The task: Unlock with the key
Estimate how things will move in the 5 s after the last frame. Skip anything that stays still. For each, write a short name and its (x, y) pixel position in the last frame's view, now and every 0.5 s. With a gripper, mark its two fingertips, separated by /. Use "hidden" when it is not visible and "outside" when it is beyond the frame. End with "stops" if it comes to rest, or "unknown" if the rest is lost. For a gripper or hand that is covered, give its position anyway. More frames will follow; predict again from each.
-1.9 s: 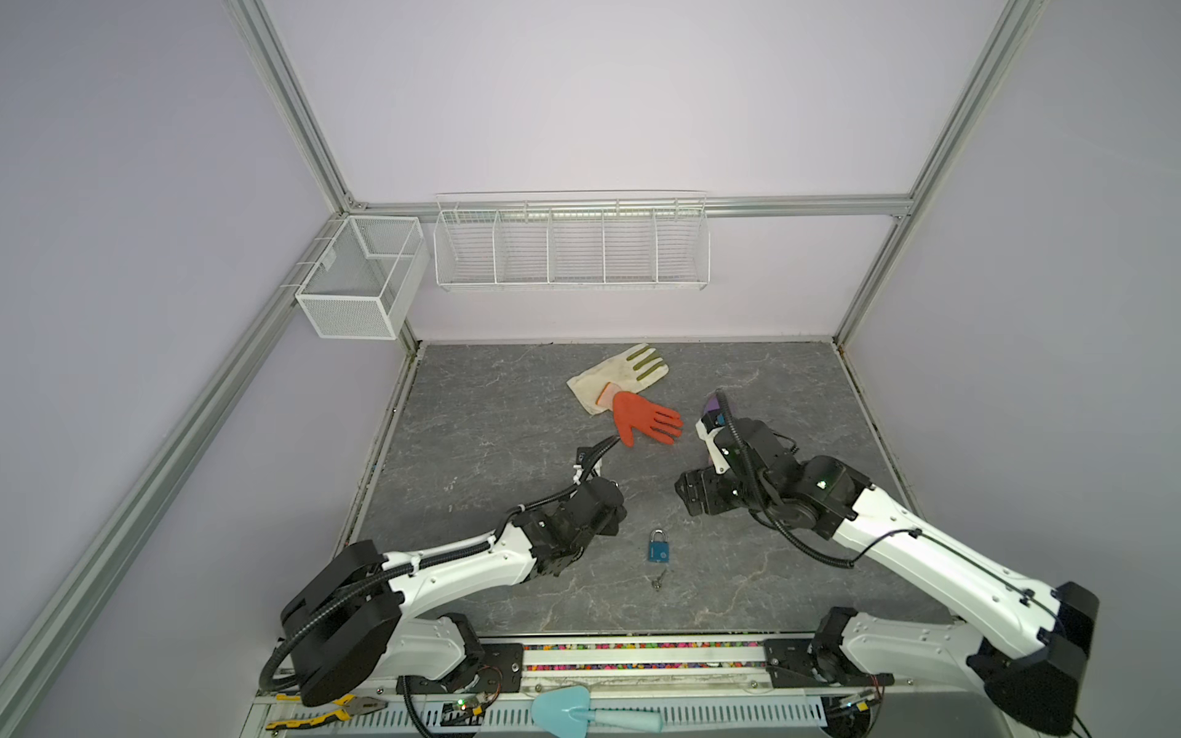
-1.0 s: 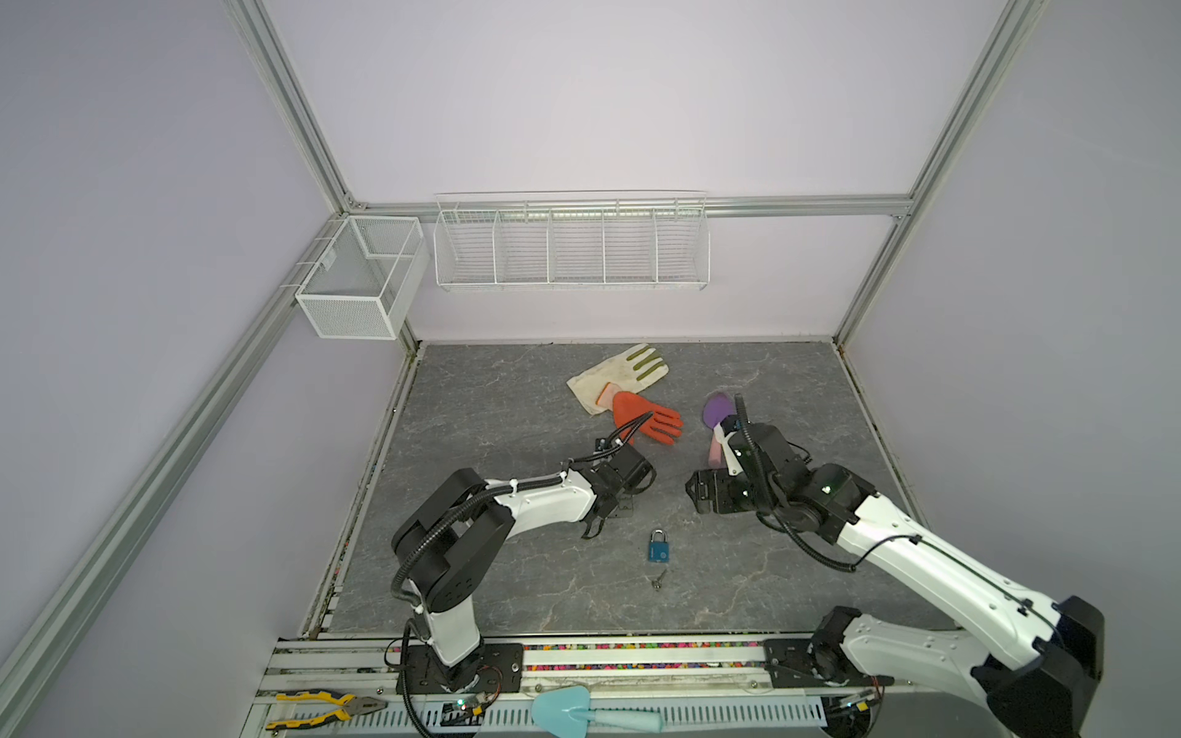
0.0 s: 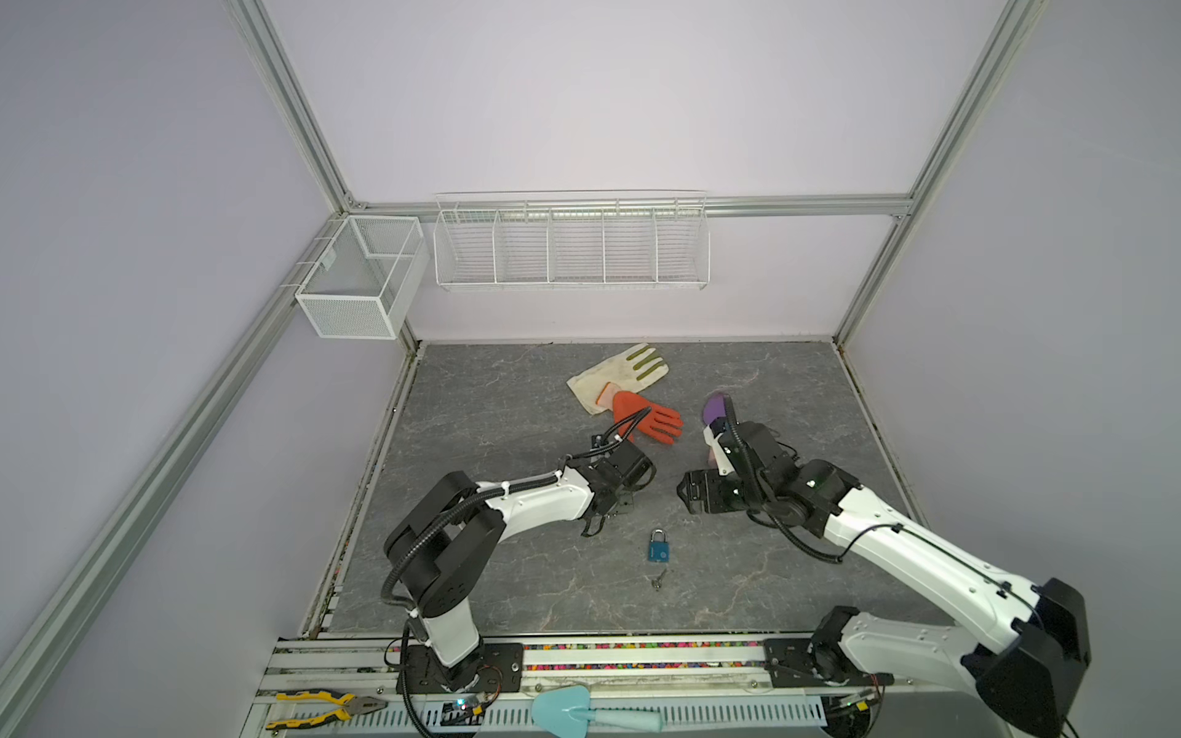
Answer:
robot's left gripper: (599, 499)/(619, 497) (592, 486)/(615, 482) (575, 490)/(596, 487) (565, 496)/(586, 491) (556, 493)/(578, 488) (557, 494)/(578, 488) (556, 493)/(578, 487) (565, 482)/(586, 475) (596, 463)/(617, 462) (622, 468)/(641, 471) (639, 474)/(655, 476)
robot's right gripper: (678, 491)/(718, 487) (664, 516)/(700, 506) (649, 572)/(682, 557) (646, 589)/(668, 579) (650, 591)/(661, 586) (654, 589)/(659, 586) (652, 585)/(654, 583) (652, 571)/(653, 570) (654, 541)/(656, 539) (653, 515)/(654, 513) (653, 508)/(654, 505)

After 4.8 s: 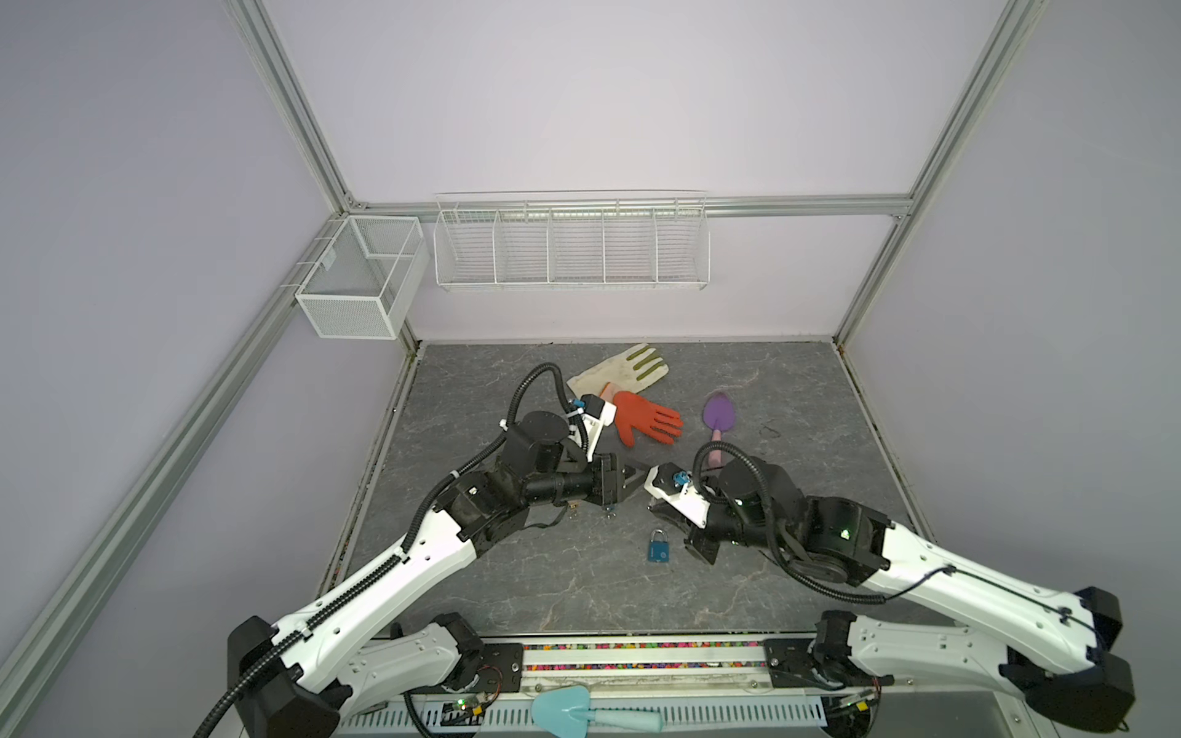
silver key: hidden hidden hidden hidden hidden (633, 445) (641, 418) (647, 408) stops
robot's left gripper: (635, 469)/(651, 472) (643, 475)/(657, 475) (649, 478)/(658, 476) (650, 479)/(655, 478) (648, 474)/(650, 474) (636, 438)/(638, 437) (640, 394)/(642, 394) (650, 387)/(652, 387) stops
robot's right gripper: (654, 513)/(655, 510) (650, 506)/(650, 504) (648, 504)/(649, 502) (647, 503)/(648, 501) (644, 501)/(646, 495) (657, 488)/(674, 459) (653, 453)/(663, 445) (652, 418)/(653, 413) stops

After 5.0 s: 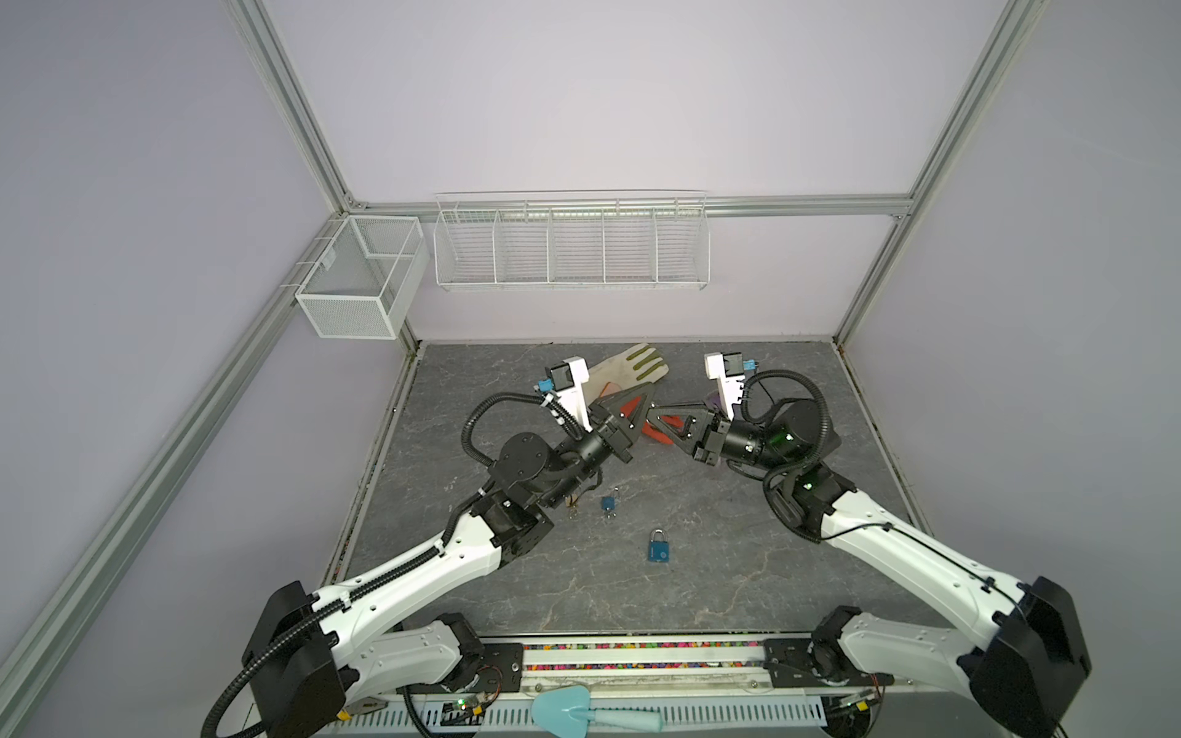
silver key: (650, 406) (653, 409) (661, 417) (679, 434) hidden hidden hidden hidden hidden (716, 518) (694, 506)
robot's left gripper: (651, 386)/(653, 387) (649, 385)/(652, 387) (619, 389)/(636, 396) (622, 447)/(643, 448) (645, 521)/(673, 525) (644, 550)/(674, 554) (643, 549)/(671, 554) (645, 549)/(669, 553) (647, 549)/(666, 551) (646, 531)/(665, 532) (620, 453)/(639, 447)
robot's right gripper: (646, 414)/(646, 412) (646, 412)/(647, 411) (661, 428)/(661, 427) (690, 463)/(692, 462) (712, 522)/(714, 522) (716, 532)/(718, 532) (714, 535)/(716, 535) (715, 535)/(716, 535) (715, 535)/(717, 535) (719, 533)/(721, 533) (706, 517)/(707, 516)

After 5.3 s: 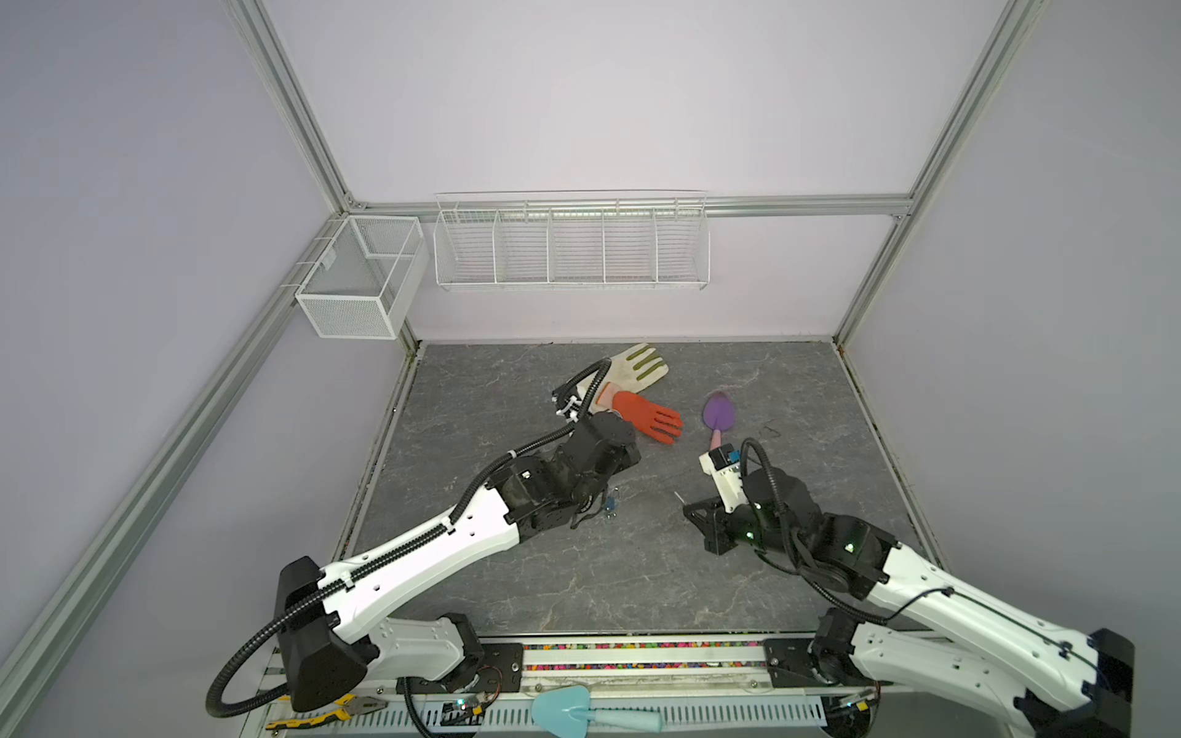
silver key: (679, 498) (660, 472) (650, 458) (648, 453) (644, 452) (644, 452) (644, 450) (644, 447) hidden hidden (638, 434)
robot's right gripper: (684, 511)/(686, 510) (659, 483)/(660, 482) (650, 468)/(652, 467) (649, 458)/(651, 457) (647, 461)/(649, 460) (648, 460)/(649, 459) (648, 457)/(650, 456) (648, 453)/(650, 452) (647, 448)/(649, 448) (646, 444)/(647, 444) (637, 442)/(638, 441)

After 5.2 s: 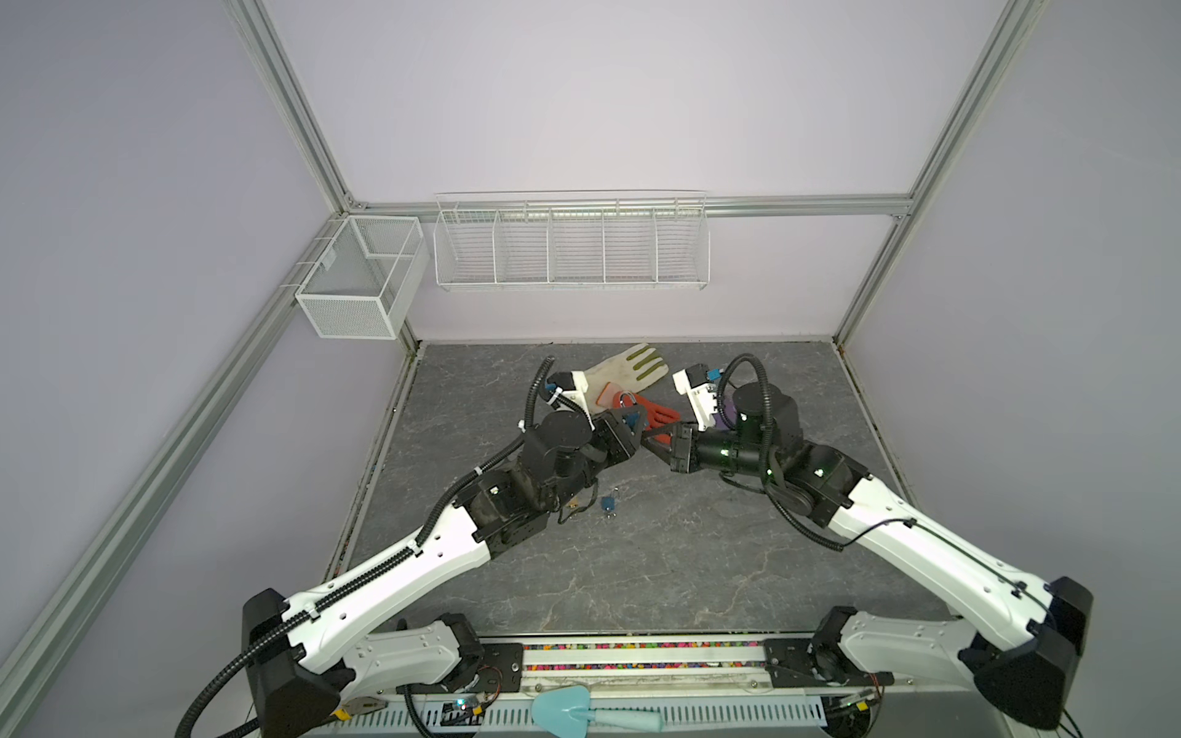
large blue padlock: (631, 415) (629, 408) (628, 406) (626, 414) (625, 430) (632, 452) (638, 463) stops
robot's left gripper: (629, 420)/(644, 413) (629, 411)/(642, 407) (629, 409)/(641, 407) (620, 419)/(636, 419) (622, 443)/(641, 448) (622, 460)/(642, 467) (630, 459)/(650, 466) stops
robot's right gripper: (637, 438)/(639, 438) (635, 432)/(635, 432) (635, 432)/(635, 432) (644, 431)/(652, 427) (660, 438)/(692, 426) (651, 447)/(694, 434) (634, 441)/(681, 428) (633, 435)/(682, 422) (640, 429)/(691, 416) stops

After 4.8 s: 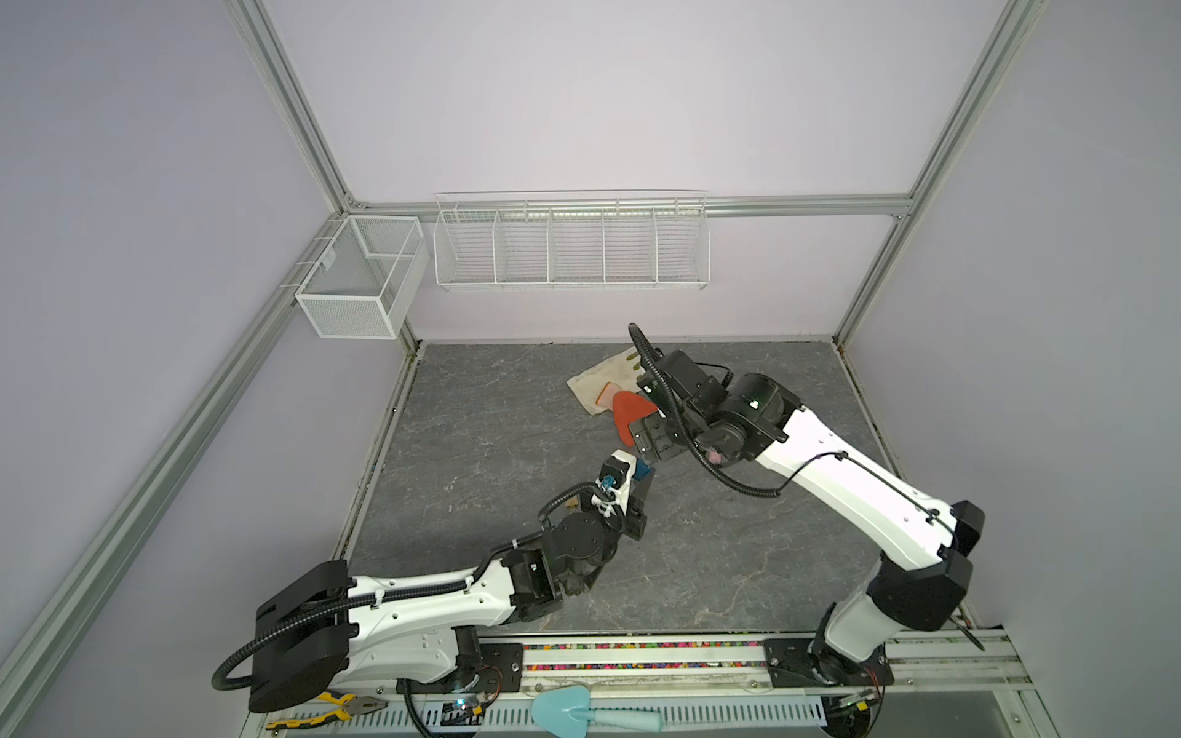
large blue padlock: (644, 467) (643, 468) (641, 466) (642, 464) (643, 463) (649, 466) (662, 472) hidden hidden hidden (666, 520)
robot's left gripper: (632, 461)/(651, 470) (629, 464)/(649, 473) (626, 461)/(646, 470) (626, 459)/(646, 468) (629, 458)/(649, 467) (632, 456)/(652, 465) (653, 486)/(672, 492) (663, 511)/(681, 514) (657, 519)/(674, 520) (652, 520)/(676, 522) (600, 444)/(652, 439)
robot's right gripper: (641, 435)/(690, 411) (648, 435)/(697, 412) (663, 446)/(712, 423) (666, 448)/(715, 426) (668, 445)/(716, 424) (667, 450)/(713, 429) (722, 464)/(766, 462) (736, 483)/(777, 493) (741, 481)/(780, 495) (741, 480)/(780, 494) (773, 445)/(817, 459)

